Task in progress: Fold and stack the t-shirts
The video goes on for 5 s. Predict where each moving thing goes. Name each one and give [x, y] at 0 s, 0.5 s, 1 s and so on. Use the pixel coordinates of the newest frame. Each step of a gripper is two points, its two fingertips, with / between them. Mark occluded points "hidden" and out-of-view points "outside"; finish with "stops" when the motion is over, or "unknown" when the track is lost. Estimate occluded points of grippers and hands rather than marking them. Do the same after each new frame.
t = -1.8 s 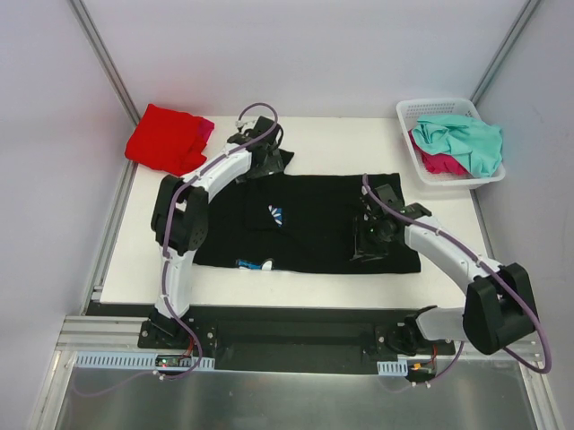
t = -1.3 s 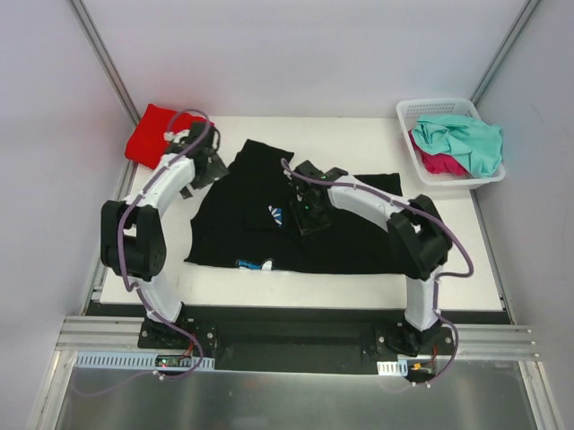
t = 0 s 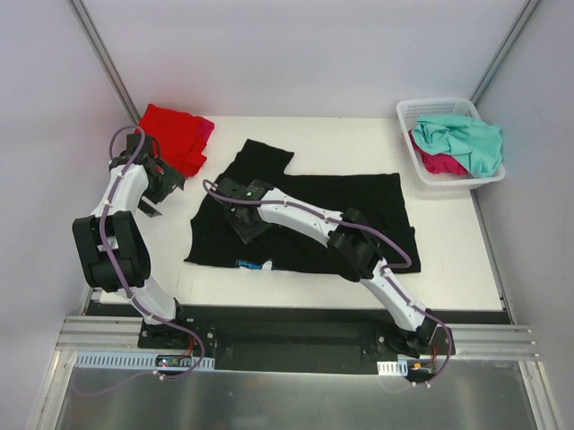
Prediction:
robot's right gripper: [252, 240]/[262, 232] [257, 239]/[265, 230] [236, 243]/[244, 231] [249, 238]/[255, 227] [247, 233]/[253, 223] [244, 231]/[250, 222] [247, 227]/[251, 222] [250, 223]/[251, 222] [255, 222]/[255, 222] [272, 201]/[272, 201] [298, 183]/[298, 183]

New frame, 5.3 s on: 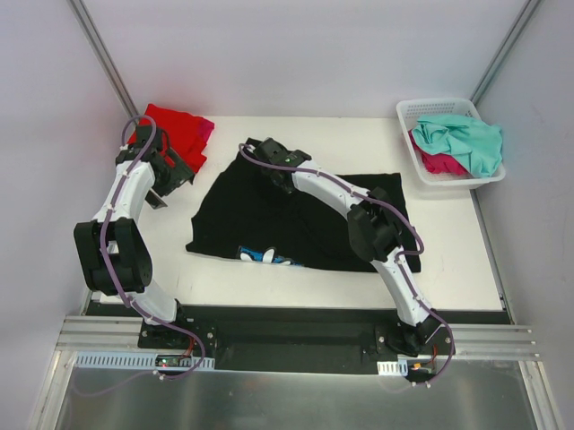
robot's left gripper: [165, 203]/[190, 182] [176, 202]/[202, 183] [207, 248]/[237, 234] [206, 270]/[236, 257] [209, 262]/[239, 249] [209, 247]/[239, 239] [209, 255]/[239, 246] [208, 259]/[238, 249] [202, 271]/[232, 260] [196, 284]/[226, 272] [206, 245]/[237, 233]
robot's right gripper: [300, 181]/[300, 181] [298, 189]/[305, 184] [306, 201]/[313, 196] [322, 213]/[330, 208] [325, 215]/[332, 212] [325, 218]/[333, 215] [350, 227]/[357, 226] [350, 236]/[356, 236] [349, 233]/[355, 233] [351, 229]/[358, 230] [343, 207]/[350, 207]

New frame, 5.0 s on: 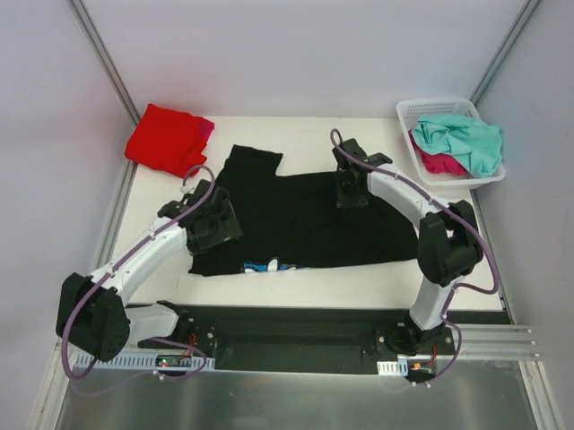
black t-shirt: [297, 218] [297, 218] [297, 218] [297, 218] [297, 218] [297, 221] [296, 227] [295, 234] [295, 239] stops
robot's left gripper: [205, 248]/[236, 236] [215, 236]/[245, 227] [220, 232]/[249, 223] [218, 241]/[248, 232] [220, 256]/[250, 250] [219, 264]/[249, 259] [213, 286]/[245, 280] [210, 295]/[242, 287] [205, 297]/[238, 290] [208, 278]/[242, 271] [217, 246]/[249, 240]
robot's right gripper: [343, 209]/[350, 209] [341, 206]/[348, 206] [339, 214]/[346, 214] [365, 221]/[372, 221] [401, 232]/[408, 234] [400, 235]/[406, 237] [401, 234]/[407, 236] [405, 241]/[411, 243] [409, 260]/[415, 263] [407, 233]/[414, 237] [384, 232]/[390, 234]

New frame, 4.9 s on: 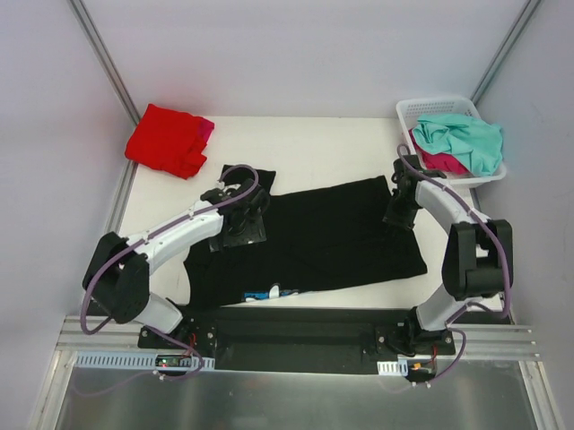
robot's left gripper: [221, 248]/[254, 242] [210, 242]/[241, 234] [210, 239]/[241, 232] [215, 202]/[245, 195] [220, 189]/[250, 182] [223, 183]/[253, 177] [225, 185]/[254, 178] [225, 184]/[254, 178] [226, 183]/[256, 176] [222, 174]/[248, 165] [215, 165]/[241, 157]
robot's right gripper: [387, 230]/[394, 232] [380, 230]/[385, 232] [379, 198]/[385, 200] [381, 183]/[388, 185] [390, 173]/[398, 174] [384, 173]/[392, 175] [376, 174]/[384, 175] [380, 178]/[384, 178] [387, 181]/[387, 181] [395, 177]/[395, 177] [388, 176]/[388, 176]

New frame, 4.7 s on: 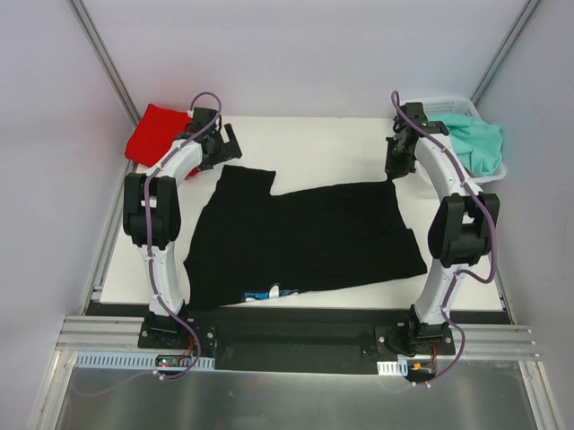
black t-shirt: [295, 239] [295, 239] [295, 239] [295, 239] [295, 239] [295, 239] [295, 239] [295, 240] [295, 242] [294, 246] [295, 251]
robot's left gripper: [214, 166]/[240, 156] [211, 168]/[237, 162] [209, 163]/[233, 158] [211, 169]/[232, 166] [216, 166]/[231, 164] [223, 164]/[230, 162] [227, 165]/[229, 165] [227, 167]/[228, 167] [229, 167]/[230, 166] [234, 190]/[236, 190] [217, 205]/[218, 205]
robot's right gripper: [390, 178]/[390, 178] [388, 177]/[388, 177] [387, 179]/[387, 179] [388, 176]/[388, 176] [388, 176]/[388, 176] [389, 177]/[389, 177] [388, 177]/[388, 177] [387, 178]/[387, 178] [379, 195]/[379, 195] [385, 214]/[385, 214] [398, 218]/[398, 218]

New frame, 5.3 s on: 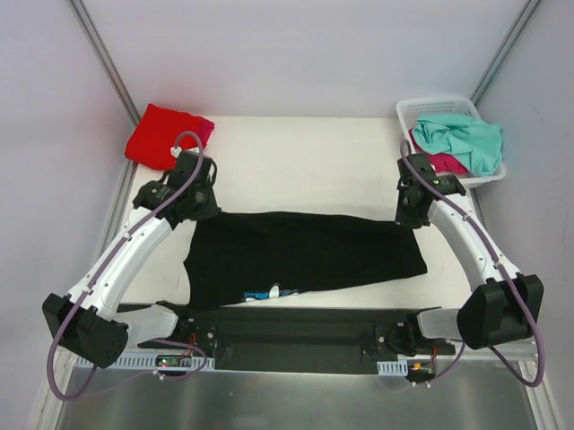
black t-shirt: [296, 255] [297, 258] [298, 260] [299, 261] [300, 263] stops
robot's left gripper: [212, 210]/[213, 210] [207, 217]/[209, 217] [209, 229]/[210, 229] [214, 256]/[215, 255] [213, 270]/[214, 270] [216, 281]/[217, 280] [216, 285]/[217, 284] [216, 285]/[217, 285] [214, 289]/[215, 289] [211, 296]/[212, 296] [210, 296]/[211, 295]
robot's right gripper: [407, 226]/[407, 226] [414, 230]/[414, 230] [418, 237]/[418, 237] [416, 240]/[416, 240] [419, 235]/[419, 235] [416, 238]/[416, 238] [394, 240]/[394, 240] [401, 253]/[401, 253] [411, 265]/[411, 265] [419, 264]/[419, 264] [418, 262]/[418, 262]

